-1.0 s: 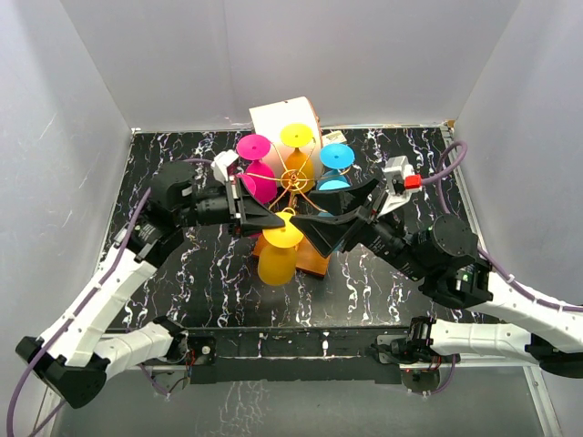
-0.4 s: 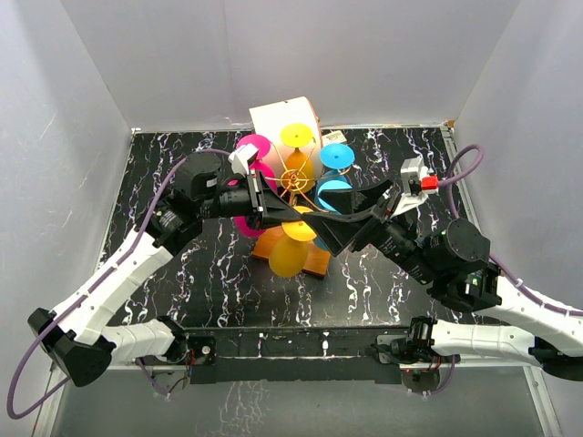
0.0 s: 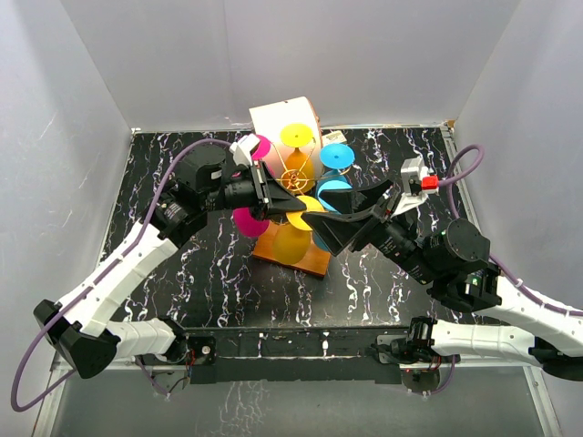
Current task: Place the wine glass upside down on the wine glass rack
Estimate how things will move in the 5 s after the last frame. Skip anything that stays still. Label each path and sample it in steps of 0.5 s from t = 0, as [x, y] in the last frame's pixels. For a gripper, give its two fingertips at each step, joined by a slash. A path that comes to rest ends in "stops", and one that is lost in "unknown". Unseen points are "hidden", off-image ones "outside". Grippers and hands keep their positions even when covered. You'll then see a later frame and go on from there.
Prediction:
yellow plastic wine glass: [296, 231] [290, 221] [280, 217] [272, 221] [271, 226] [277, 229] [280, 221] [285, 227] stops
robot's left gripper: [305, 207]/[306, 206] [301, 197]/[301, 196] [289, 194]/[289, 193] [279, 199]/[280, 199] [278, 205]/[279, 204] [287, 209]/[288, 208] [288, 200]/[290, 199] [280, 196]/[286, 193] [270, 179]/[285, 174] [211, 174]/[242, 170] [147, 211]/[185, 202]
robot's right gripper: [305, 211]/[321, 192] [306, 210]/[322, 191] [306, 210]/[322, 191] [305, 210]/[321, 192] [303, 210]/[320, 192] [301, 211]/[317, 194] [303, 211]/[319, 193] [305, 210]/[321, 192] [309, 206]/[326, 190] [346, 199]/[366, 194] [392, 194]/[424, 198]

